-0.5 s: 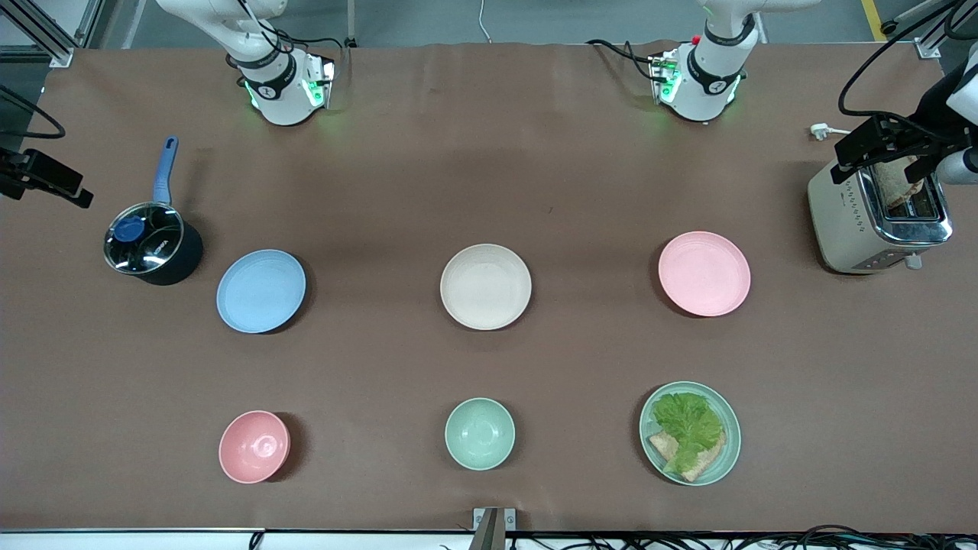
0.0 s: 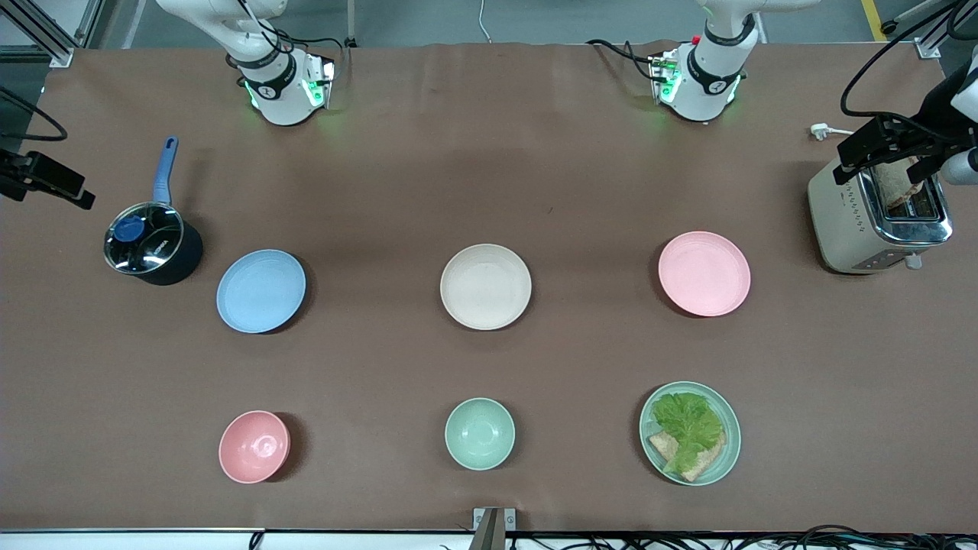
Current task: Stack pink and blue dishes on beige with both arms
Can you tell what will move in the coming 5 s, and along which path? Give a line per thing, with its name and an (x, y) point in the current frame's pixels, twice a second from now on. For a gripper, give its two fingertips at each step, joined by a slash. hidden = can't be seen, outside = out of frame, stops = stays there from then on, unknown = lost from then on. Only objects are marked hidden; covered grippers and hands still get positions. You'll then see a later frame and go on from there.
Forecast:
blue plate: (261, 290) (261, 290) (261, 290) (261, 290) (261, 290) (265, 290) (237, 285) (260, 285) (297, 288) (352, 287) (396, 280)
pink plate: (704, 273) (704, 273) (704, 273) (704, 273) (704, 273) (701, 273) (699, 267) (581, 254) (510, 267) (488, 276) (485, 280)
robot's left gripper: (839, 179)/(906, 178) (852, 205)/(912, 204) (799, 257)/(839, 261) (762, 277)/(794, 280) (739, 279)/(763, 280) (737, 276)/(743, 277) (750, 274)/(752, 275) (629, 256)/(630, 256) (542, 267)/(544, 268) (529, 275)/(532, 275) (517, 286)/(541, 288)
robot's right gripper: (29, 196)/(90, 204) (82, 256)/(138, 258) (151, 300)/(192, 296) (196, 307)/(229, 298) (219, 300)/(240, 293) (229, 293)/(231, 292) (199, 282)/(201, 282) (207, 278)/(210, 279) (255, 279)/(258, 279) (308, 279)/(310, 279) (355, 272)/(358, 272)

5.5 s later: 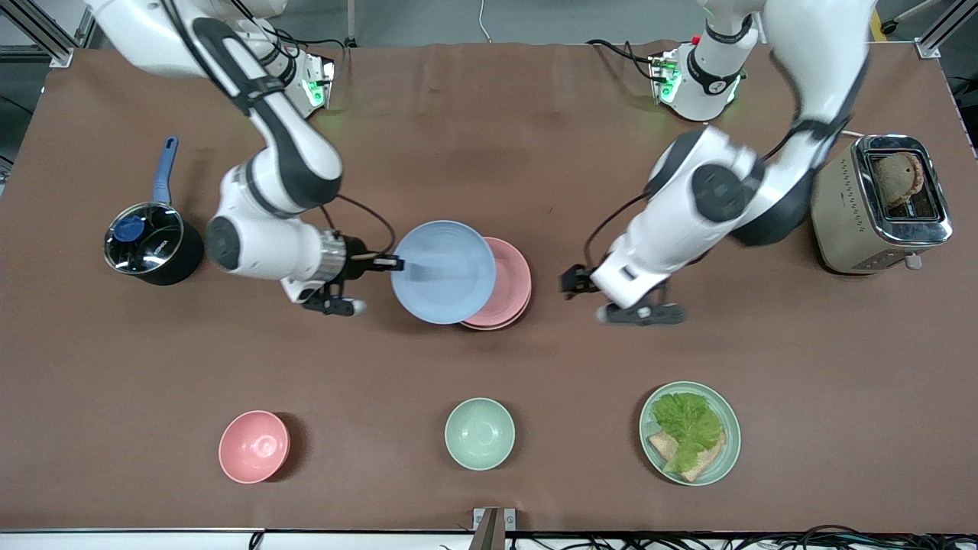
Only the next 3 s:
blue plate: (443, 272) (465, 275) (484, 278) stops
robot's left gripper: (571, 295)/(618, 296) (701, 257)/(758, 254) (782, 207)/(844, 205) (816, 206)/(880, 201) (830, 203)/(894, 199) (826, 198)/(890, 196) (824, 190)/(888, 191)
robot's right gripper: (400, 264)/(403, 265) (437, 262)/(440, 262) (440, 267)/(447, 267) (401, 283)/(433, 284) (275, 279)/(318, 282) (125, 256)/(173, 267) (19, 209)/(74, 222)

